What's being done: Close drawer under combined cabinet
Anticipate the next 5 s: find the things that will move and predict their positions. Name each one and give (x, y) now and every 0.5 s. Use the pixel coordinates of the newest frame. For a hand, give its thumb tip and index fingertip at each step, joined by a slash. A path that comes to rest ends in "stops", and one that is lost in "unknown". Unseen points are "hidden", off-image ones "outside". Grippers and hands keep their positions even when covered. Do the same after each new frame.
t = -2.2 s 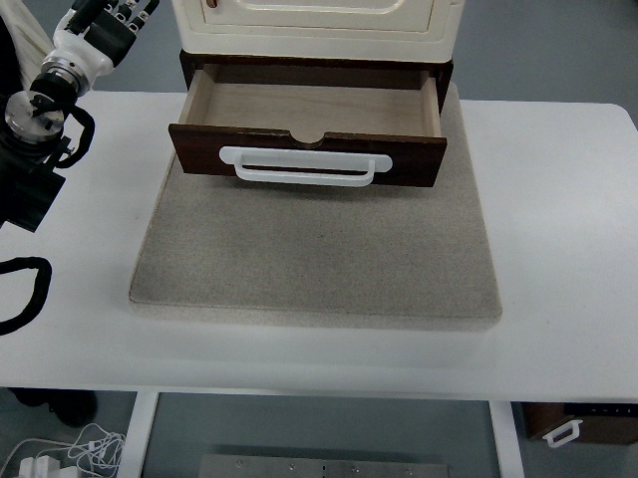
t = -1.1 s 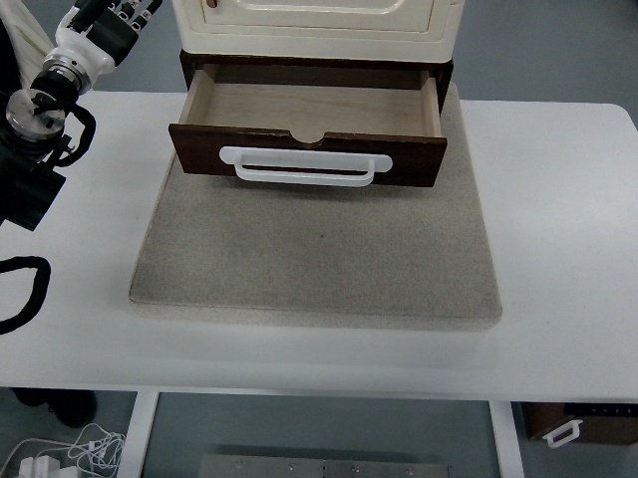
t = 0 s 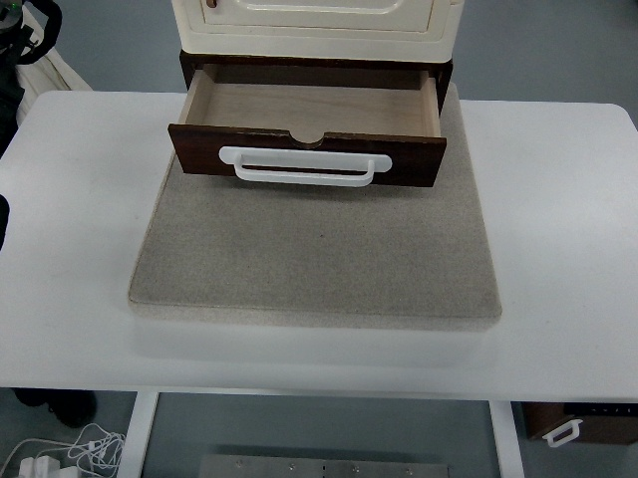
dark wooden drawer with white handle: (309, 130) (309, 130) (309, 130) (309, 130) (309, 130) (309, 130) (309, 130) (309, 129) (310, 128) (310, 125) (311, 117)
black and white robot hand: outside outside outside outside outside (461, 307)/(552, 210) (368, 368)/(450, 306) (338, 336)/(411, 280) (309, 303)/(373, 252) (286, 272)/(341, 226) (284, 253)/(335, 205)

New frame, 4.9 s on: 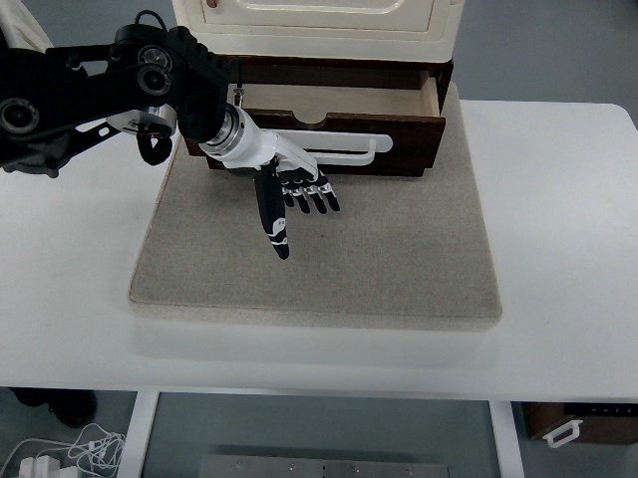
dark wooden drawer with white handle: (311, 118) (312, 113) (313, 107) (314, 101) (315, 98) stops
black and white robot hand: (284, 257)/(337, 209) (281, 235)/(328, 189) (278, 214)/(319, 168) (275, 192)/(310, 148) (283, 180)/(319, 130) (302, 158)/(340, 100) (355, 103)/(401, 29) outside outside outside outside

